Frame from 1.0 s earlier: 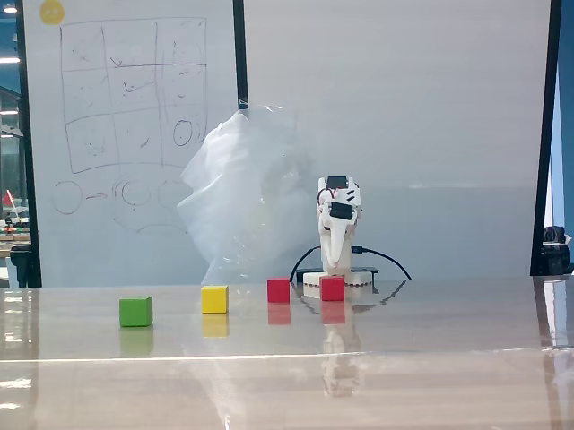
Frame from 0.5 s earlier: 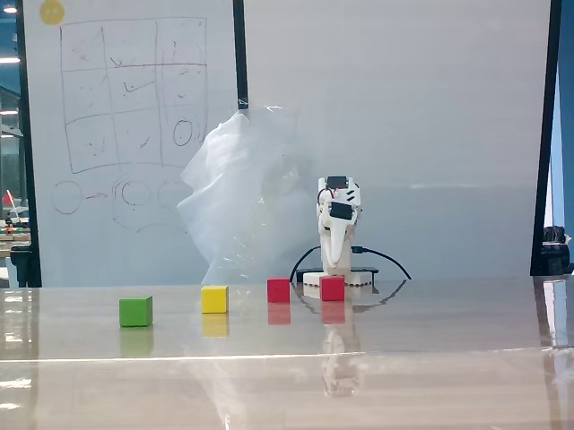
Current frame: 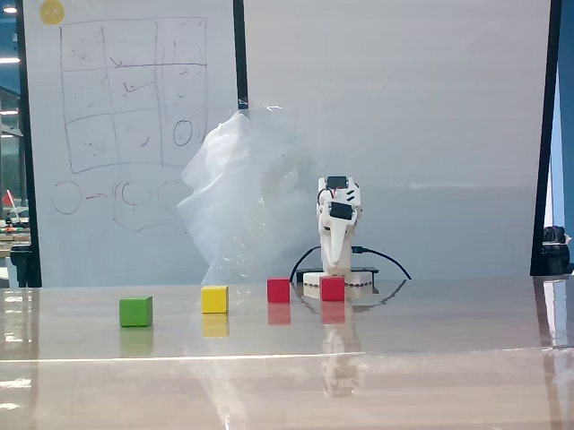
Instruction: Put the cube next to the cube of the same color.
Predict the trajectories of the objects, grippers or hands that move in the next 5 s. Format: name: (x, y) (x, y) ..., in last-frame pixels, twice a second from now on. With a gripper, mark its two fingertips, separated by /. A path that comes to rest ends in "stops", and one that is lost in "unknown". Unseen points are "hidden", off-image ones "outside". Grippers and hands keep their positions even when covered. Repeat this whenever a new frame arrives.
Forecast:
red cube: (332, 288) (332, 288) (332, 288) (332, 288) (332, 288) (332, 288) (332, 288) (330, 288) (324, 277) (303, 225) (254, 253)
white robot gripper: (335, 265)/(335, 267) (335, 265)/(335, 267) (335, 265)/(335, 267) (335, 257)/(335, 259) (335, 238)/(335, 240) (343, 249)/(342, 252) (337, 275)/(338, 277) (331, 295)/(333, 294) (325, 288)/(327, 286) (306, 233)/(308, 235) (252, 264)/(257, 262)

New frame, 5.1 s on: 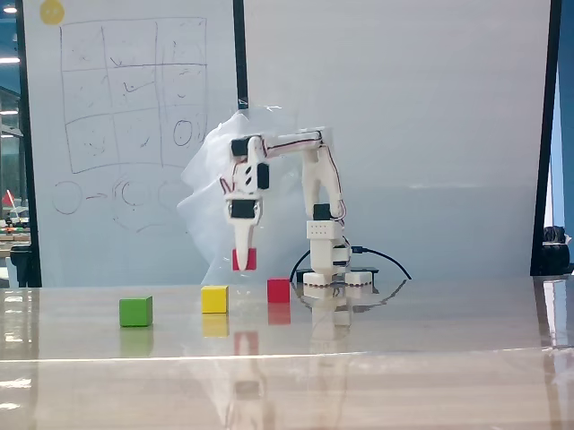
red cube: (244, 259) (246, 289) stops
white robot gripper: (241, 270)/(247, 268) (244, 301)/(248, 298) (245, 297)/(251, 293) (254, 261)/(259, 259) (286, 203)/(290, 204) (310, 217)/(313, 219) (317, 264)/(320, 266) (320, 275)/(321, 276) stops

